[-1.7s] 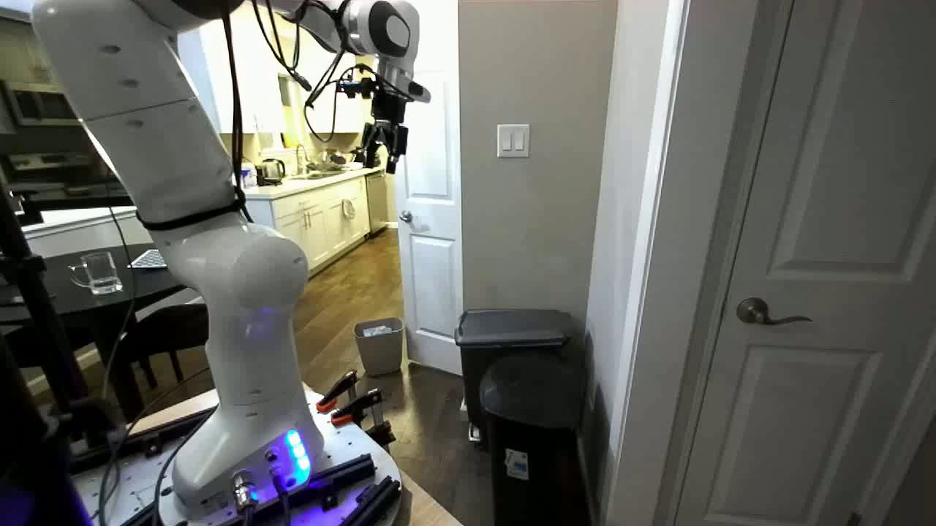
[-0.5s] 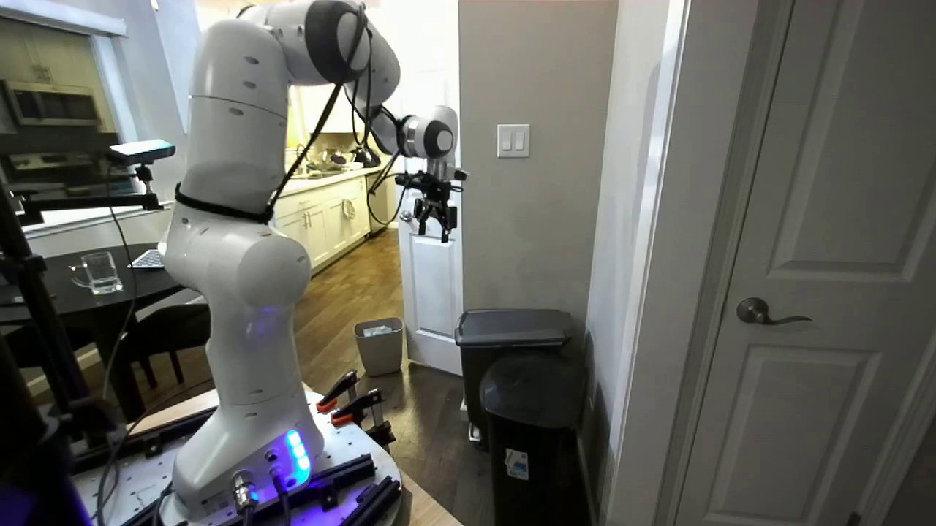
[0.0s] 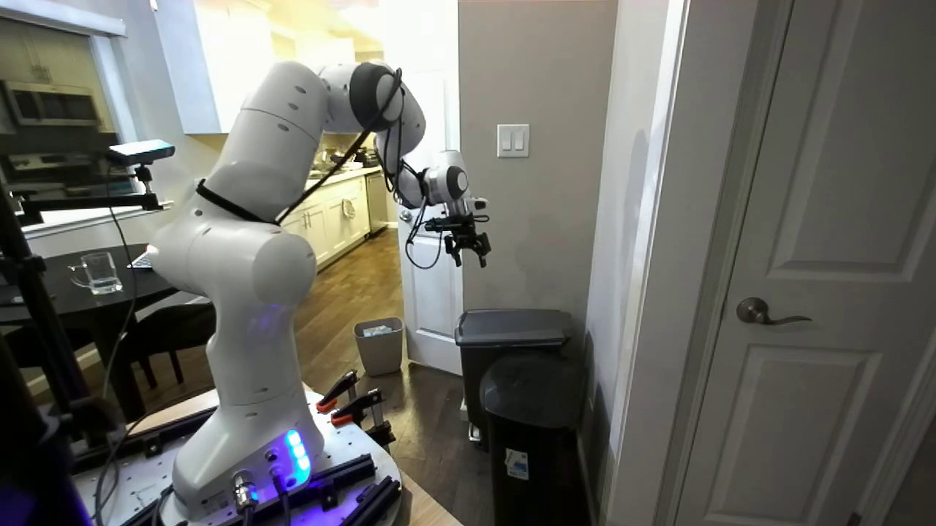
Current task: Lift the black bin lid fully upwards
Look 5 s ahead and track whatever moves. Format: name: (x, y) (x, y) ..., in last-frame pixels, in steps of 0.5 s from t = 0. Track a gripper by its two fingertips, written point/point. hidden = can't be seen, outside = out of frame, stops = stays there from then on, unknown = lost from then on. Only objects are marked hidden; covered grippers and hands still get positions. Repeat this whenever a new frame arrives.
gripper: (482, 267)/(460, 266) (503, 281)/(481, 285) (505, 284)/(483, 289) (506, 296)/(485, 300) (511, 346)/(488, 350) (507, 353)/(484, 355) (501, 357)/(478, 363) (506, 361)/(483, 370) (505, 360)/(483, 369) (500, 363)/(477, 373) (481, 381)/(458, 394)

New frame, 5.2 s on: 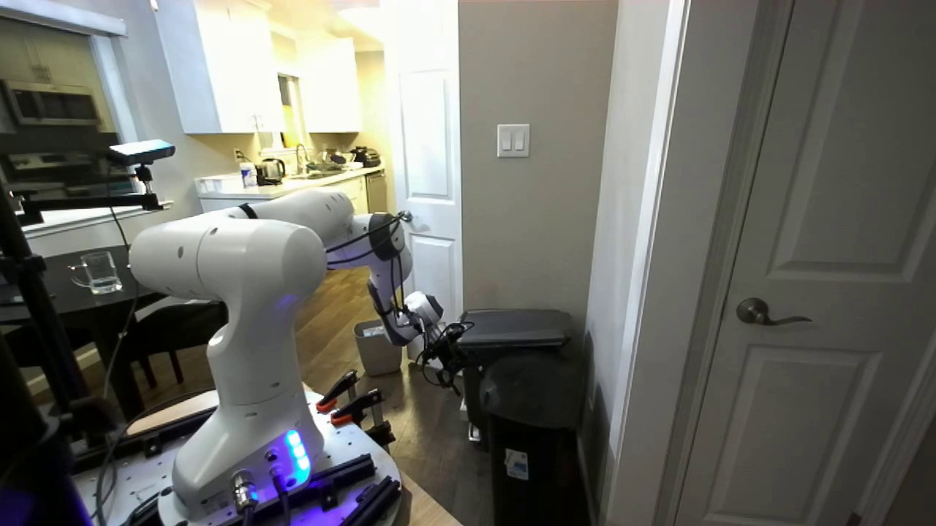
gripper: (483, 379)/(461, 394) (492, 375)/(472, 394) (487, 376)/(468, 396) (486, 373)/(468, 394) (495, 386)/(475, 404) (522, 393)/(500, 409) (512, 389)/(490, 403) (507, 383)/(486, 397) (504, 373)/(484, 388) (501, 362)/(482, 378) (506, 358)/(487, 374)

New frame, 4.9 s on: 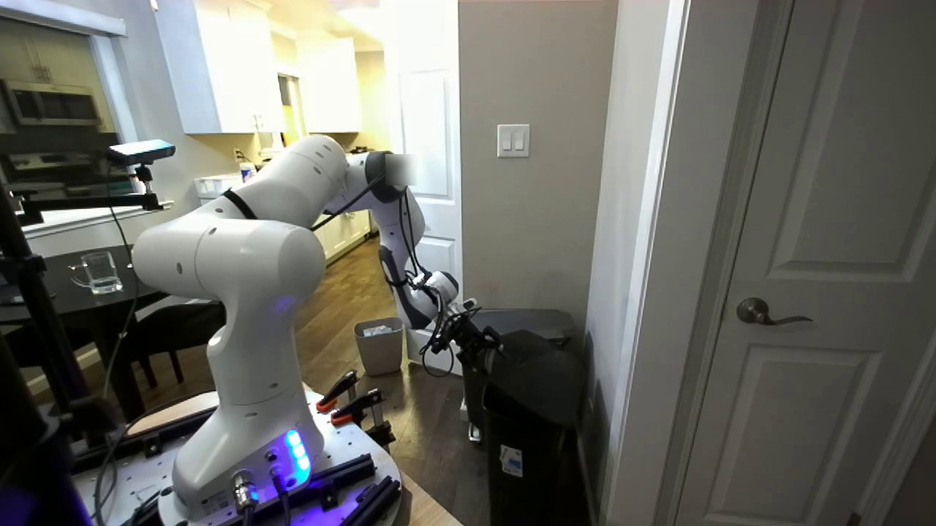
black bin lid: (537, 377) (539, 376) (542, 375) (543, 374) (538, 374) (546, 369) (556, 364) (564, 362) (566, 362) (569, 362) (582, 363)
gripper: (505, 358)/(487, 374) (515, 358)/(495, 372) (517, 358)/(497, 371) (517, 358)/(497, 371) (512, 359)/(491, 371) (527, 340)/(507, 351) (546, 329)/(523, 335) (565, 334)/(542, 334) (568, 333)/(544, 332) (570, 337)/(547, 334) (582, 346)/(559, 339)

